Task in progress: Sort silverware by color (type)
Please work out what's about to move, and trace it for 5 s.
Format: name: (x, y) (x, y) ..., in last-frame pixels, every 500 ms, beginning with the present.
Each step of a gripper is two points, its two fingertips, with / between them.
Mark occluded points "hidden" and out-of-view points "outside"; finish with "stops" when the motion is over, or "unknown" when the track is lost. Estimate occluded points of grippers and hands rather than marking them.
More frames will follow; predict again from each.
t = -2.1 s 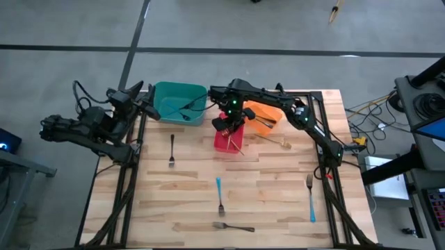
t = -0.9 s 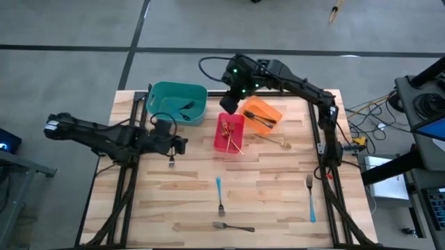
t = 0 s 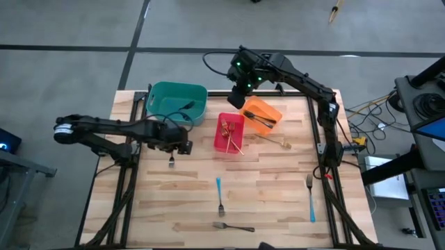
robot's left gripper: (175, 148)/(184, 150) (175, 150)/(183, 152) (171, 151)/(180, 152) (171, 151)/(179, 152) (172, 149)/(180, 152) (170, 157)/(178, 161) (172, 156)/(179, 162) (171, 156)/(177, 162) (173, 151)/(179, 157) (177, 140)/(184, 145) (176, 133)/(184, 136)
robot's right gripper: (232, 95)/(233, 93) (229, 92)/(230, 90) (237, 76)/(239, 74) (251, 76)/(253, 75) (257, 87)/(259, 85) (251, 99)/(252, 98) (261, 116)/(262, 115) (277, 132)/(279, 131) (281, 133)/(283, 132) (284, 130)/(286, 129) (287, 138)/(292, 136)

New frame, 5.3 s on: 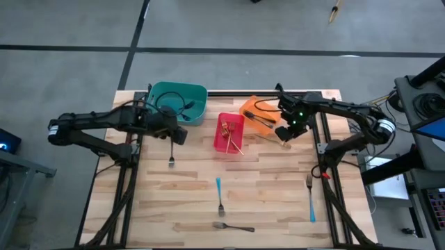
blue-handled fork: (311, 199) (311, 199) (311, 199) (311, 199) (311, 199) (308, 199) (298, 183) (270, 135) (243, 99) (223, 78) (212, 69)
robot's left gripper: (175, 130)/(183, 133) (178, 125)/(183, 132) (177, 133)/(182, 139) (178, 138)/(182, 146) (181, 135)/(184, 143) (181, 131)/(185, 140) (184, 125)/(188, 134) (179, 135)/(182, 145) (173, 114)/(177, 124) (173, 92)/(180, 99) (178, 82)/(186, 86)
robot's right gripper: (287, 141)/(293, 139) (284, 142)/(289, 138) (284, 143)/(291, 141) (290, 189)/(298, 188) (310, 195)/(317, 193) (306, 193)/(308, 193) (302, 184)/(302, 184) (271, 130)/(271, 130) (240, 92)/(240, 92) (218, 74)/(218, 73) (208, 62)/(208, 61)

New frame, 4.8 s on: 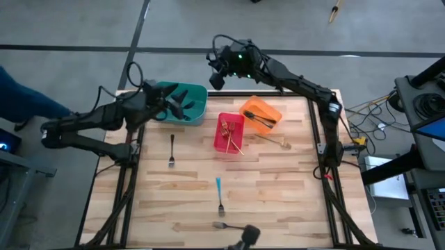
blue-handled fork: (213, 70) (210, 67) (209, 68) (208, 68) (207, 68) (207, 84) (215, 95) (217, 94) (213, 94) (212, 94) (210, 90)
robot's left gripper: (179, 84)/(187, 89) (164, 78)/(172, 83) (163, 83)/(171, 89) (173, 90)/(180, 95) (183, 110)/(187, 117) (179, 101)/(185, 108) (181, 111)/(186, 117) (191, 93)/(197, 99) (202, 80)/(209, 86) (205, 78)/(210, 82) (203, 74)/(203, 74)
robot's right gripper: (210, 63)/(210, 63) (207, 62)/(207, 62) (206, 60)/(206, 60) (202, 66)/(202, 66) (202, 63)/(202, 63) (201, 73)/(201, 73) (215, 97)/(216, 97) (216, 95)/(216, 95) (215, 93)/(215, 93) (215, 92)/(215, 91) (211, 91)/(212, 89)

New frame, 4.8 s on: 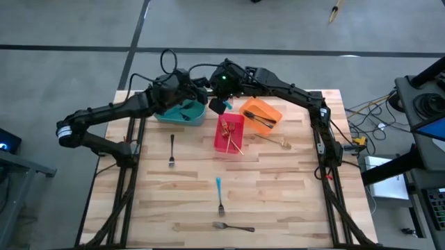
blue-handled fork: (213, 94) (206, 84) (196, 82) (195, 77) (198, 72) (198, 74) (202, 84) (206, 102) (207, 110) (208, 112) (204, 110)
robot's left gripper: (206, 79)/(206, 79) (193, 67)/(193, 67) (176, 62)/(176, 62) (173, 55)/(173, 55) (175, 52)/(175, 52) (174, 57)/(175, 57) (163, 67)/(171, 71) (191, 98)/(194, 107) (205, 106)/(206, 114) (206, 109)/(206, 113) (201, 110)/(201, 110)
robot's right gripper: (214, 92)/(214, 92) (210, 88)/(212, 84) (207, 79)/(209, 73) (198, 79)/(200, 73) (198, 76)/(199, 73) (200, 76)/(200, 76) (201, 88)/(202, 88) (210, 108)/(211, 107) (210, 115)/(210, 115) (210, 115)/(210, 115) (209, 114)/(210, 110)

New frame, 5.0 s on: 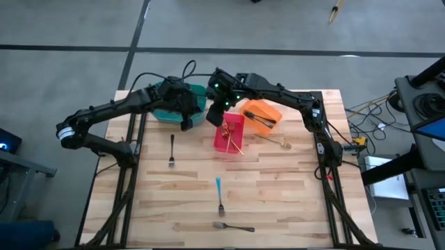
blue-handled fork: (204, 110) (180, 103) (176, 105) (179, 108) (177, 110) (175, 111) stops
robot's left gripper: (201, 110)/(201, 110) (176, 99)/(176, 99) (180, 101)/(180, 101) (180, 107)/(180, 107) (179, 107)/(179, 108) (179, 105)/(179, 107) (182, 104)/(183, 105) (183, 97)/(184, 98) (178, 120)/(179, 121) (168, 150)/(169, 152) (170, 150)/(172, 151)
robot's right gripper: (209, 114)/(210, 110) (218, 100)/(221, 95) (220, 96)/(223, 91) (221, 93)/(224, 89) (221, 93)/(225, 88) (221, 93)/(225, 88) (234, 100)/(238, 96) (244, 110)/(247, 107) (242, 116)/(246, 114) (242, 115)/(246, 112) (240, 112)/(244, 109)

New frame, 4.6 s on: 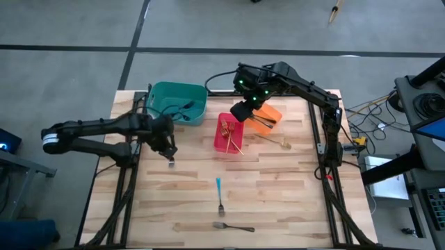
black fork: (172, 151) (172, 151) (172, 151) (172, 151) (171, 151) (170, 152) (170, 152) (168, 152) (165, 150) (170, 142) (184, 130)
robot's left gripper: (168, 153)/(169, 154) (169, 149)/(172, 150) (169, 147)/(173, 149) (169, 148)/(174, 151) (169, 149)/(173, 150) (171, 149)/(171, 149) (170, 149)/(170, 149) (172, 150)/(172, 150) (165, 149)/(165, 149) (171, 141)/(171, 141) (186, 128)/(186, 128)
robot's right gripper: (241, 114)/(245, 111) (241, 111)/(245, 108) (241, 111)/(245, 107) (240, 110)/(244, 106) (240, 109)/(244, 106) (239, 109)/(243, 105) (237, 102)/(241, 98) (239, 99)/(243, 95) (239, 98)/(243, 94) (239, 98)/(243, 94) (229, 107)/(232, 104)

